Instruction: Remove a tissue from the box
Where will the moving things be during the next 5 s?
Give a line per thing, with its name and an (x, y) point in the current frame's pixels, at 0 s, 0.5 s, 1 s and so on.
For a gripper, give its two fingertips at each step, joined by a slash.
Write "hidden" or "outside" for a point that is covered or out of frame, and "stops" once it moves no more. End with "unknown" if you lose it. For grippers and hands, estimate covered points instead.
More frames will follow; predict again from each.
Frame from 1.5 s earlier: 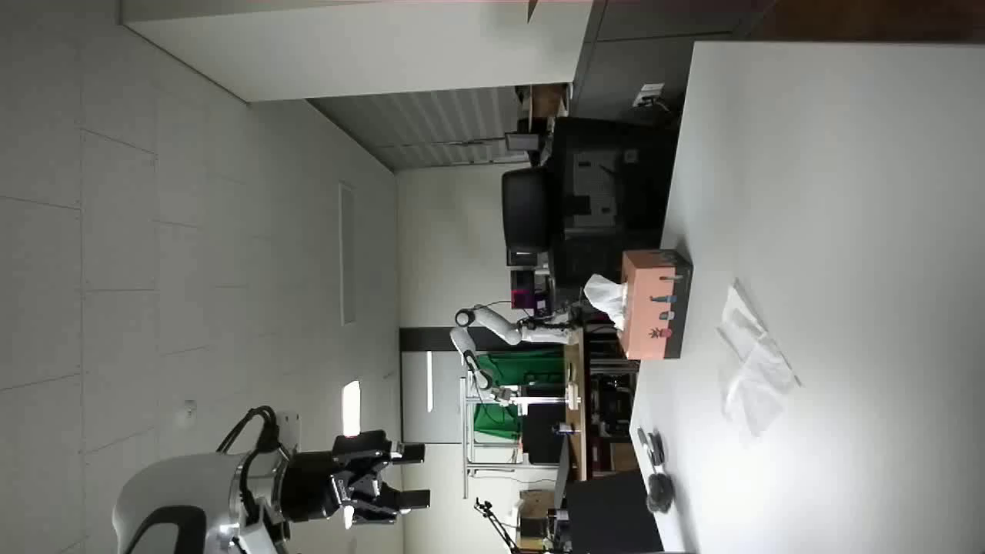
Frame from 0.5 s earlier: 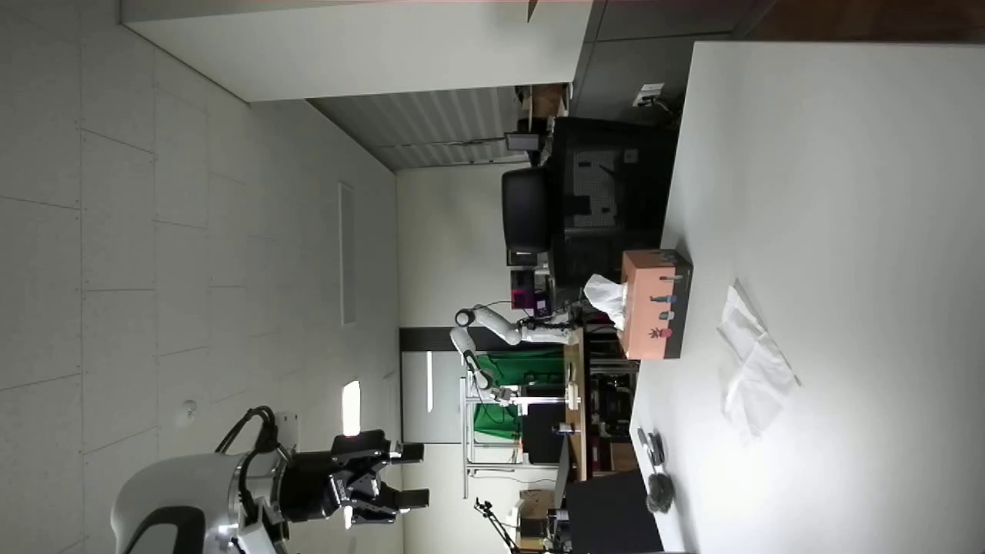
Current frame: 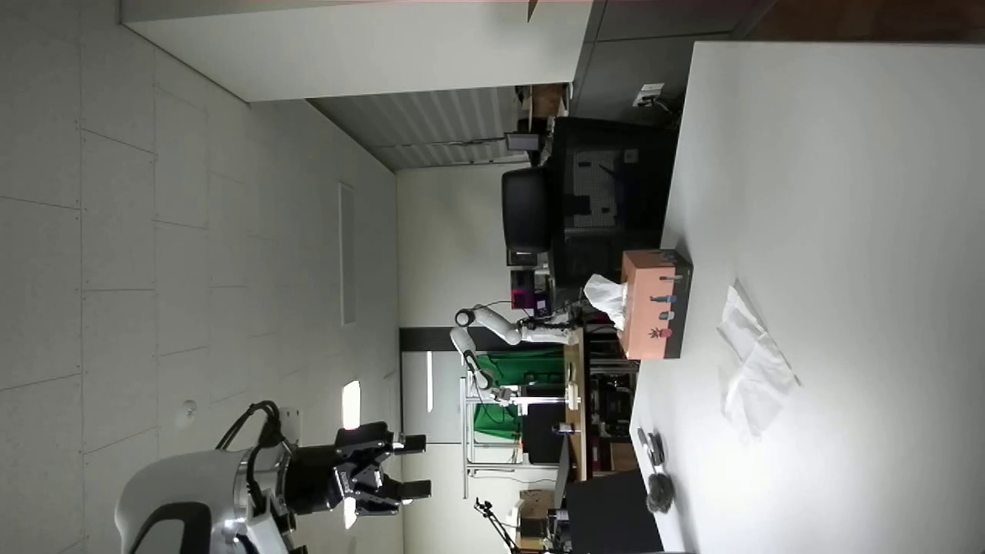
black two-finger gripper: (426, 443)/(431, 489) (470, 392)/(475, 434) (513, 341)/(519, 378) (519, 318)/(526, 363) (517, 315)/(525, 363) (525, 314)/(534, 357) (549, 297)/(557, 339) (579, 280)/(583, 322) (577, 279)/(582, 320) (578, 279)/(582, 320) (586, 278)/(590, 317)

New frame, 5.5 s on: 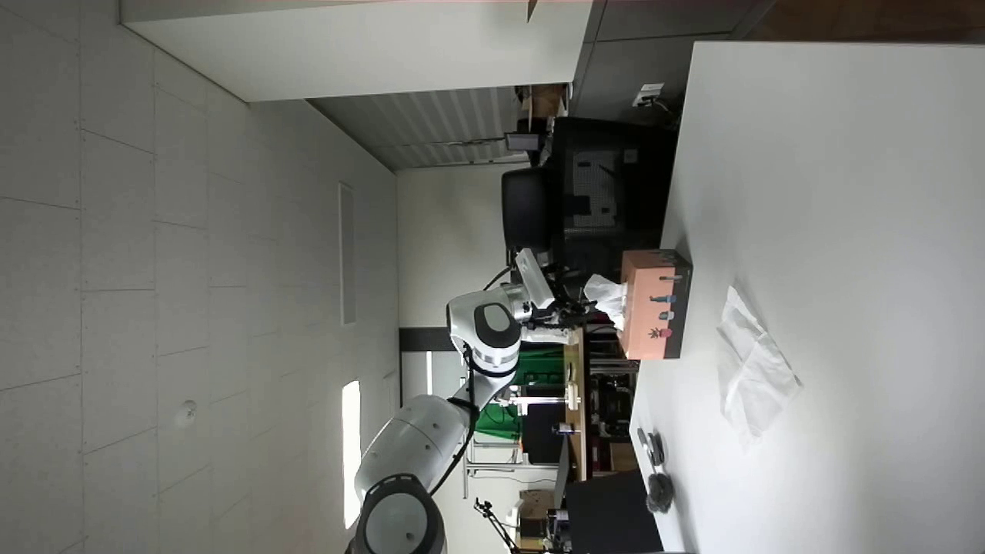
white tissue: (608, 300) (608, 300) (608, 300) (608, 300) (609, 303) (612, 304) (611, 305) (605, 305) (588, 305) (561, 299) (546, 286)
black two-finger gripper: (594, 275)/(597, 306) (608, 284)/(613, 315) (611, 290)/(614, 323) (608, 286)/(611, 319) (615, 286)/(617, 321) (612, 293)/(614, 311) (605, 294)/(606, 299) (590, 291)/(592, 296) (552, 292)/(554, 297) (522, 289)/(523, 294) (501, 278)/(503, 282)

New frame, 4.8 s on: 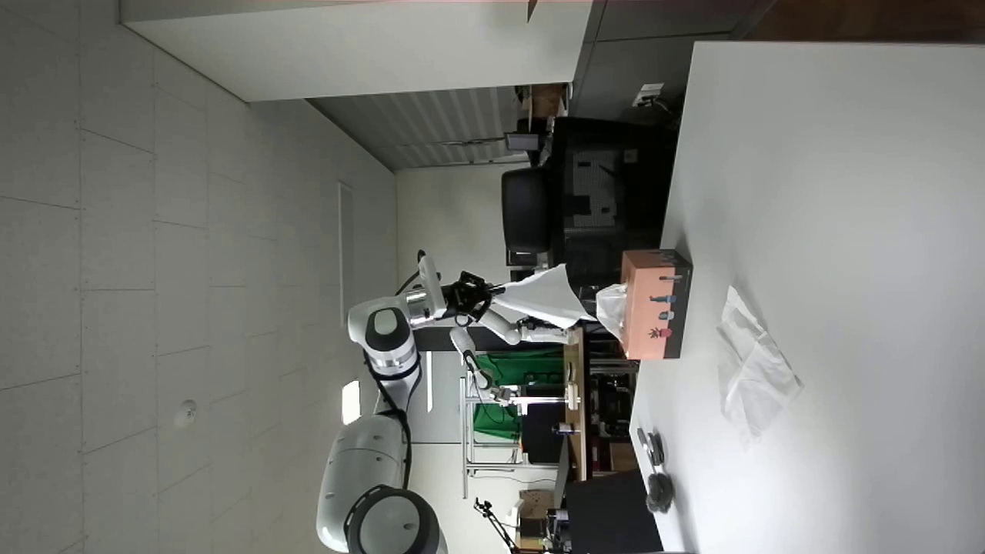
white tissue: (545, 295) (547, 271) (553, 269) (560, 278) (564, 282) (566, 280) (570, 279) (574, 303) (579, 303) (581, 304) (599, 309)
black two-finger gripper: (503, 288)/(505, 292) (499, 262)/(500, 267) (501, 260)/(502, 264) (507, 268)/(507, 273) (509, 272)/(509, 277) (508, 272)/(508, 276) (511, 271)/(511, 275) (520, 289)/(520, 293) (527, 292)/(527, 297) (529, 292)/(529, 297) (546, 295)/(546, 300)

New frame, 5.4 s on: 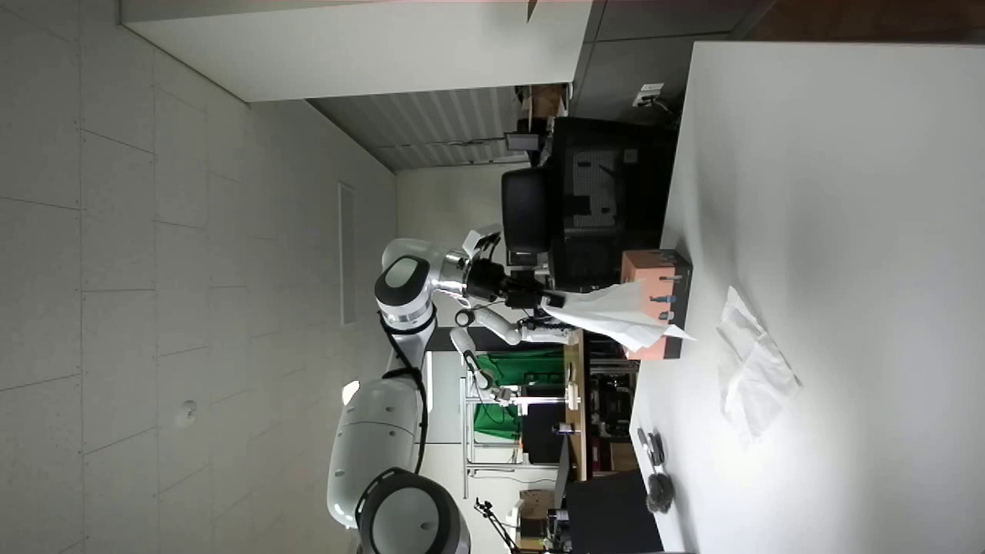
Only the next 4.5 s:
white tissue: (617, 314) (640, 310) (661, 313) (679, 320) (688, 320) (689, 320) (699, 327) (709, 334) (717, 340) (714, 340)
black two-finger gripper: (563, 299)/(563, 303) (590, 293)/(590, 298) (614, 298)/(614, 302) (631, 302)/(631, 307) (639, 303)/(639, 308) (640, 303)/(640, 308) (656, 309)/(658, 313) (673, 315)/(677, 319) (684, 319)/(690, 324) (654, 309)/(662, 315)

